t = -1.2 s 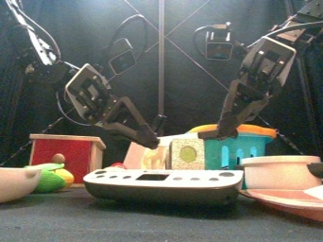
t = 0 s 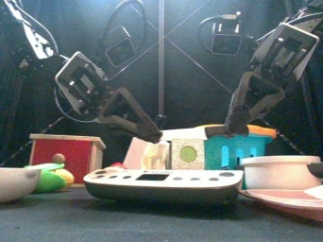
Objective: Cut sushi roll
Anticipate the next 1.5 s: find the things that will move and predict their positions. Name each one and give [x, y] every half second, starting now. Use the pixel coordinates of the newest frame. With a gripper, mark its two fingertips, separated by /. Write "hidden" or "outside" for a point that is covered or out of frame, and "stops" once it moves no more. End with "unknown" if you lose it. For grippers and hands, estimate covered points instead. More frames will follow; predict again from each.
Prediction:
toy knife with white blade and dark handle: [200, 133] [201, 140] [202, 149] [204, 164]
left gripper: [162, 135]/[157, 142] [163, 140]/[158, 147] [164, 147]/[159, 154] [164, 160]/[159, 167]
right gripper: [228, 137]/[231, 134] [230, 145]/[233, 142] [233, 155]/[237, 152] [238, 170]/[242, 167]

